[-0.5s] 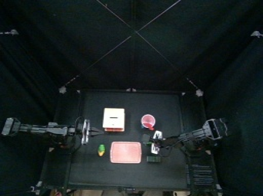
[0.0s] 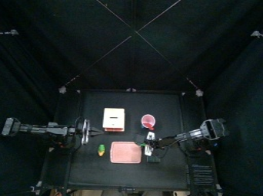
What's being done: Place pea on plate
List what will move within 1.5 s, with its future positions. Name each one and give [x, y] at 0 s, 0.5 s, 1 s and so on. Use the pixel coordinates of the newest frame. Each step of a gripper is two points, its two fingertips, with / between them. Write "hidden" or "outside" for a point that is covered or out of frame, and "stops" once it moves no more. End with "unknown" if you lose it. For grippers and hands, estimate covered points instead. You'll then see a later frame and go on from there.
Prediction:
green pea pod: [142, 144] [131, 150] [129, 151] [128, 153]
robot's right gripper: [141, 149]/[142, 142] [130, 154]/[131, 148] [127, 156]/[128, 149] [126, 157]/[128, 148]

